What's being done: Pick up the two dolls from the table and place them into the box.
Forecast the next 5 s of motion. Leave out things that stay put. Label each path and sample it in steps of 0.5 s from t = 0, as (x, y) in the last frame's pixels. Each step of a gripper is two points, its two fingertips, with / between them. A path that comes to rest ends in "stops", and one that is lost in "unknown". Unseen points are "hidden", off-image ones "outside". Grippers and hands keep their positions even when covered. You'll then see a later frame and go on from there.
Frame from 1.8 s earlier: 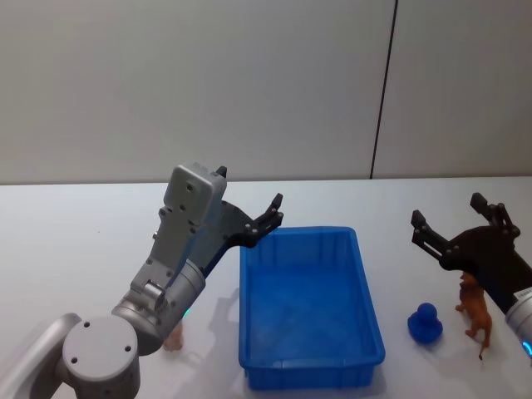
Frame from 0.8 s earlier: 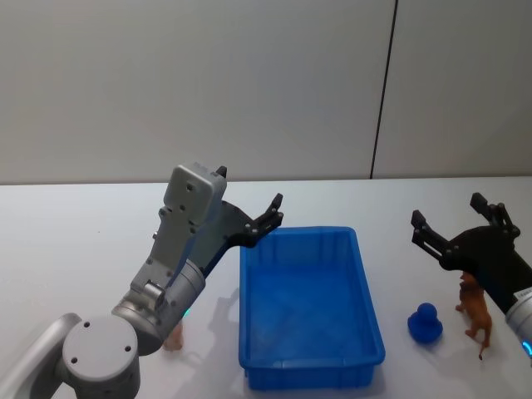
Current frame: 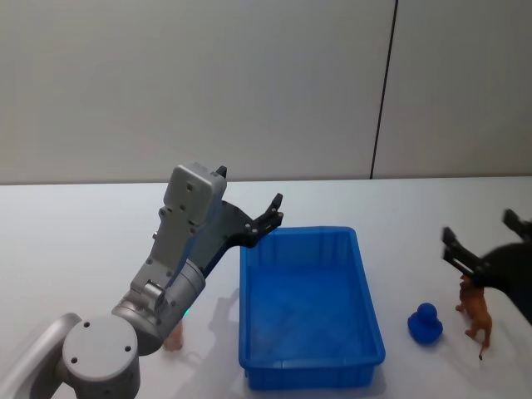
brown toy lion: (475, 308) (475, 308) (475, 308) (475, 308) (475, 308) (472, 305) (469, 302) (463, 282) (443, 243) (398, 213) (351, 219)
robot's right gripper: (447, 236)/(505, 219) (491, 266)/outside (474, 277)/(529, 261) (456, 292)/(508, 283) (445, 303)/(496, 297) (446, 306)/(483, 302) (454, 307)/(473, 305) (454, 288)/(472, 285) (431, 241)/(450, 236) (381, 214)/(399, 207) (325, 216)/(340, 207)

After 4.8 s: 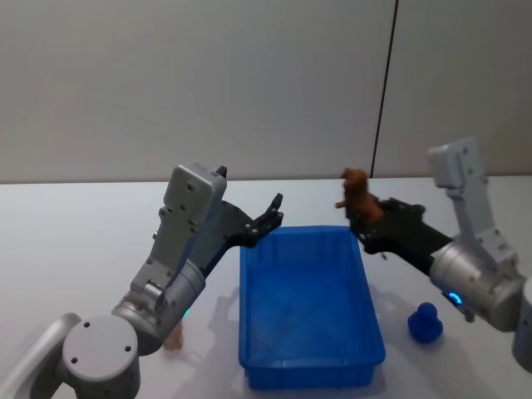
brown toy lion: (364, 205) (330, 240) (296, 274) (276, 295) stops
robot's right gripper: (347, 212)/(363, 204) (291, 229)/(311, 217) (264, 244)/(298, 220) (307, 233)/(345, 207) (384, 232)/(428, 206) (408, 259)/(454, 233) (412, 266)/(460, 241) (421, 286)/(467, 263) (420, 312)/(464, 290) (417, 323)/(460, 301) (408, 326)/(449, 304)

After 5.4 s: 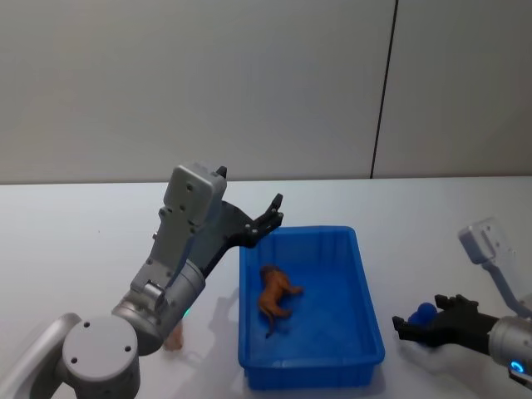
blue toy duck: (425, 324) (425, 324) (421, 325) (419, 309) (410, 271) (384, 224) (356, 202) (338, 227) (325, 309) (312, 329) (308, 330)
robot's right gripper: (396, 325)/(436, 303) (392, 328)/(426, 308) (397, 324)/(417, 314) (400, 313)/(415, 305) (392, 268)/(403, 260) (368, 210)/(375, 202) (336, 192)/(340, 187) (323, 215)/(325, 211) (312, 240)/(324, 224) (307, 250)/(331, 222) (333, 224)/(364, 195)

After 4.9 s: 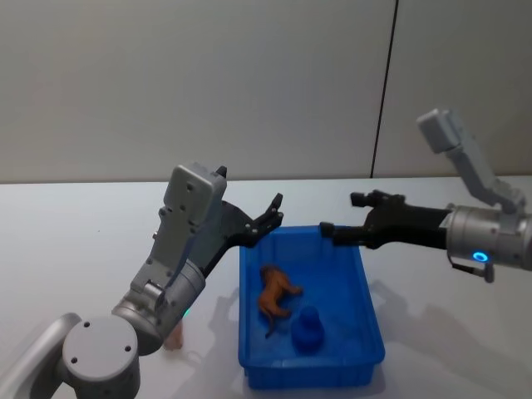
robot's left gripper: (223, 168)/(276, 195) (223, 168)/(276, 195) (223, 168)/(276, 195) (221, 176)/(274, 203) (188, 217)/(241, 241) (146, 275)/(200, 296) (127, 317)/(181, 332) (135, 323)/(188, 335) (138, 320)/(190, 332) (144, 313)/(195, 324) (153, 314)/(196, 325)
robot's right gripper: (327, 229)/(356, 200) (369, 200)/(405, 176) (422, 179)/(468, 160) (481, 164)/outside (505, 159)/outside (512, 158)/outside stops

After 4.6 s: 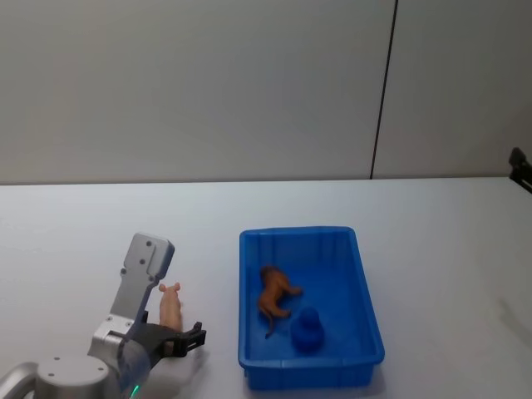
pink toy pig: (170, 316) (175, 314) (179, 312) (180, 299) (186, 259) (215, 232) (245, 262) (275, 291) (293, 309) stops
robot's left gripper: (145, 313)/(196, 325) (155, 315)/(194, 324) (166, 317)/(186, 322) (166, 307)/(186, 312) (171, 262)/(192, 267) (205, 233)/(224, 240) (256, 248)/(274, 258) (282, 261)/(307, 277) (279, 254)/(320, 282) (253, 223)/(298, 250) (209, 184)/(259, 211)

